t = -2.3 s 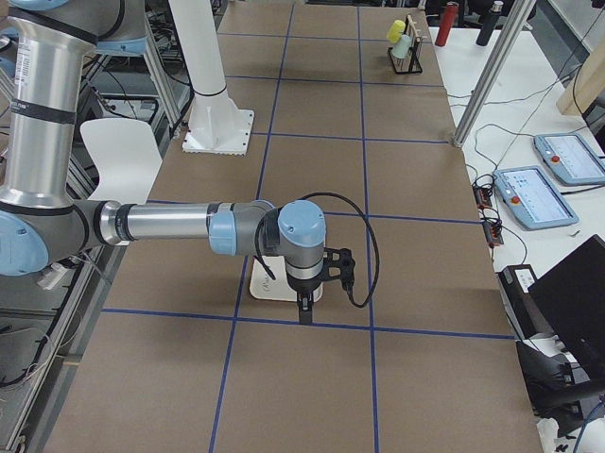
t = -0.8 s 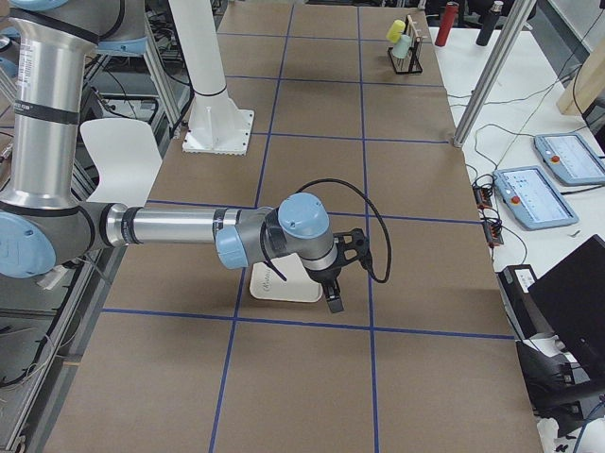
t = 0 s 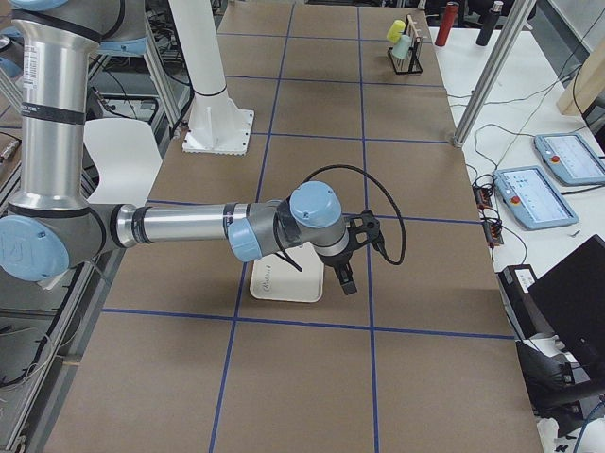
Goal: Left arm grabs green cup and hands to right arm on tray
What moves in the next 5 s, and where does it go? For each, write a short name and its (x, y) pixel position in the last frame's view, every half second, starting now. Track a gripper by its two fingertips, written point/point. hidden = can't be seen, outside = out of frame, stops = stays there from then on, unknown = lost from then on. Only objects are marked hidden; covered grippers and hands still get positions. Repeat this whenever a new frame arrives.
pale green cup: (402, 46) (402, 46) (402, 46) (402, 46) (402, 46) (402, 46) (402, 46) (402, 46) (403, 45) (405, 43) (407, 35)
robot's left gripper: outside (407, 7)/(401, 15) (406, 27)/(401, 36) (407, 33)/(402, 43) (408, 35)/(403, 45) (407, 37)/(402, 47) (407, 38)/(402, 48) (407, 38)/(402, 48) (407, 40)/(403, 48) (409, 37)/(406, 45) (412, 32)/(408, 39)

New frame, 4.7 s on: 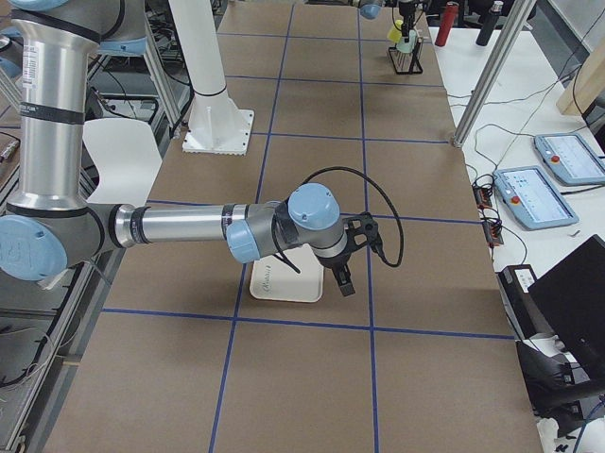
pale green cup: (406, 42) (408, 32) (410, 22) (410, 19) (410, 21) (404, 24) (396, 28) (381, 30) (359, 28) (336, 27) (322, 27)
robot's left gripper: (411, 34)/(407, 42) (411, 31)/(407, 38) (411, 20)/(408, 25) (415, 10)/(412, 14) (412, 14)/(413, 17) (408, 22)/(411, 22) (397, 27)/(401, 24) (384, 29)/(390, 23) (363, 32)/(368, 24) (332, 28)/(337, 17) (323, 26)/(328, 15)
robot's right gripper: (337, 256)/(348, 288) (337, 256)/(348, 287) (338, 256)/(349, 287) (338, 252)/(349, 283) (348, 225)/(355, 257) (362, 182)/(362, 215) (373, 138)/(370, 171) (377, 110)/(373, 143) (367, 83)/(365, 116) (348, 68)/(350, 97) (328, 44)/(331, 71)

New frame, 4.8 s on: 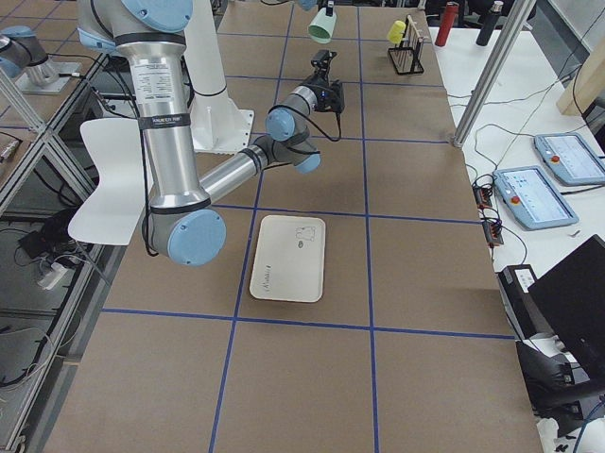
robot's left gripper: (324, 26)/(329, 15) (322, 26)/(327, 16) (321, 27)/(326, 16) (320, 28)/(325, 17) (319, 29)/(324, 18) (316, 30)/(320, 19) (313, 27)/(317, 16) stops
robot's right gripper: (334, 54)/(337, 81) (320, 32)/(323, 58) (313, 23)/(316, 48) (310, 16)/(312, 40) (310, 14)/(312, 37) (311, 14)/(313, 35) (312, 17)/(313, 31) (312, 18)/(313, 30) stops

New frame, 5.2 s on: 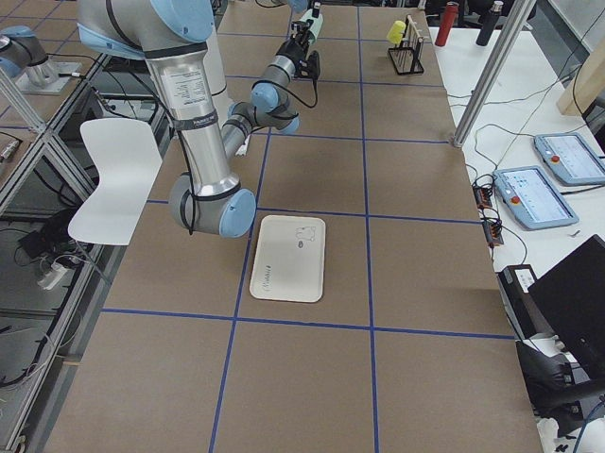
pale green cup: (311, 26) (313, 25) (315, 25) (328, 39) (342, 53) (356, 75) (370, 103) (375, 131) (375, 159) (369, 185) (350, 199)
robot's left gripper: (311, 28)/(315, 16) (311, 24)/(315, 7) (318, 25)/(320, 8) (324, 24)/(327, 7) (327, 23)/(330, 7) (337, 27)/(338, 13) (356, 27)/(355, 21) (369, 20)/(364, 23) (369, 5)/(361, 14) outside/(350, 5) outside/(340, 3)
robot's right gripper: (311, 21)/(312, 26) (312, 22)/(312, 24) (311, 20)/(311, 21) (317, 24)/(317, 25) (336, 42)/(336, 43) (358, 66)/(358, 68) (374, 93)/(374, 95) (381, 121)/(381, 122) (377, 149)/(377, 150) (369, 177)/(369, 178) (356, 189)/(356, 190)

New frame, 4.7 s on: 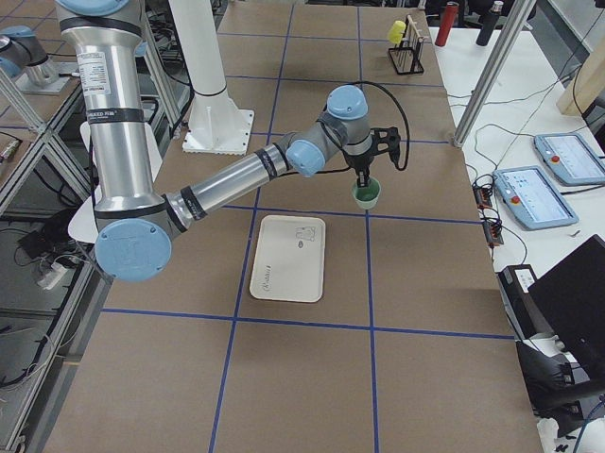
pale green cup: (366, 193) (342, 202) (322, 211) (309, 221) (295, 231) (291, 237) (293, 240) (293, 240) (293, 240) hidden hidden
robot's left gripper: outside/(346, 5) outside/(336, 4) stops
robot's right gripper: (366, 182)/(366, 183) (347, 191)/(347, 192) (319, 205)/(319, 206) (299, 216)/(299, 217) (291, 221)/(291, 222) (294, 228)/(294, 228) (297, 224)/(296, 231) (303, 208)/(302, 229) (319, 216)/(322, 239) (321, 265)/(329, 293) (306, 295)/(309, 327)

